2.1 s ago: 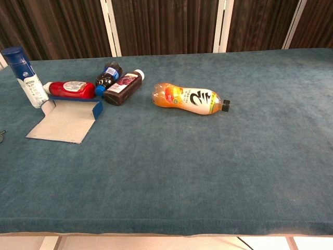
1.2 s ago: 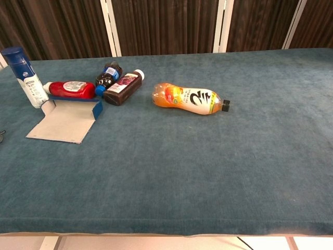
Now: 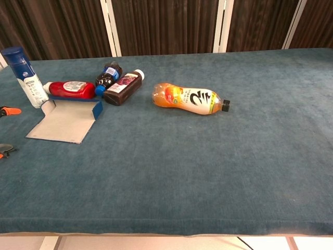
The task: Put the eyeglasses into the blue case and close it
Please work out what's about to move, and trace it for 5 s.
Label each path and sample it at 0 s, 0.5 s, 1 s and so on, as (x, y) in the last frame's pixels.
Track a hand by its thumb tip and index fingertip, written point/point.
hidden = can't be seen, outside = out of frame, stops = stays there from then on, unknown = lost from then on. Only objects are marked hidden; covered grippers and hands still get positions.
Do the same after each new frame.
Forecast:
wire-framed eyeglasses: (0, 149) (0, 150) (0, 151) (0, 151) (0, 150) (1, 144) (13, 123) (50, 110) (65, 109) stops
five-fingered robot hand: (2, 155)/(20, 111) (1, 157)/(21, 117) outside outside outside outside outside (47, 108)/(48, 105) (62, 108)/(64, 105) (61, 107)/(64, 104) (59, 108)/(66, 100)

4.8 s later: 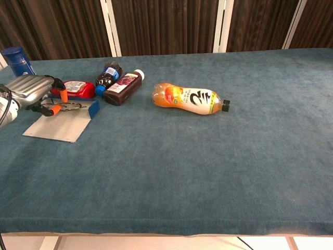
wire-framed eyeglasses: (63, 106) (62, 110) (59, 112) (58, 114) (58, 114) (58, 114) (58, 114) (57, 114) (59, 114) (61, 112) (61, 111)
blue glasses case: (62, 118) (62, 114) (62, 114) (62, 114) (62, 114) (62, 114) (62, 114) (62, 113) (63, 110) (64, 107) (65, 105)
five-fingered robot hand: (60, 106)/(65, 101) (58, 110)/(67, 99) (53, 114)/(66, 95) (45, 114)/(64, 81) (26, 122)/(43, 91) (37, 135)/(44, 120) (48, 138)/(53, 126) (50, 133)/(50, 127) (54, 128)/(52, 124) (54, 124)/(53, 121) (55, 122)/(53, 119)

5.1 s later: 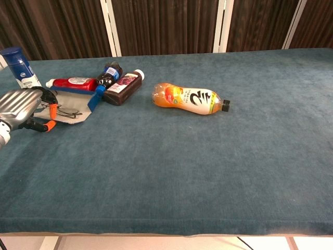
wire-framed eyeglasses: (61, 110) (62, 108) (58, 114) (51, 120) (59, 115) (68, 108) (72, 103) hidden hidden hidden hidden
blue glasses case: (65, 105) (63, 106) (56, 113) (47, 121) (57, 116) (69, 108) (75, 104) (75, 101) stops
five-fingered robot hand: (55, 122)/(53, 118) (45, 117)/(43, 114) (34, 122)/(32, 118) (18, 127)/(17, 123) (33, 121)/(33, 118) (47, 110)/(48, 107) (59, 99)/(59, 96) (65, 93)/(65, 89) (71, 89)/(77, 83) (76, 89)/(88, 73) (78, 90)/(88, 68)

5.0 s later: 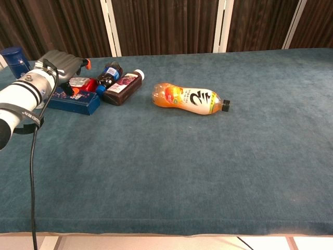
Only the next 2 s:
five-fingered robot hand: (78, 90)/(88, 68) (74, 96)/(89, 74) (78, 99)/(90, 76) (78, 102)/(91, 77) (71, 98)/(84, 68)

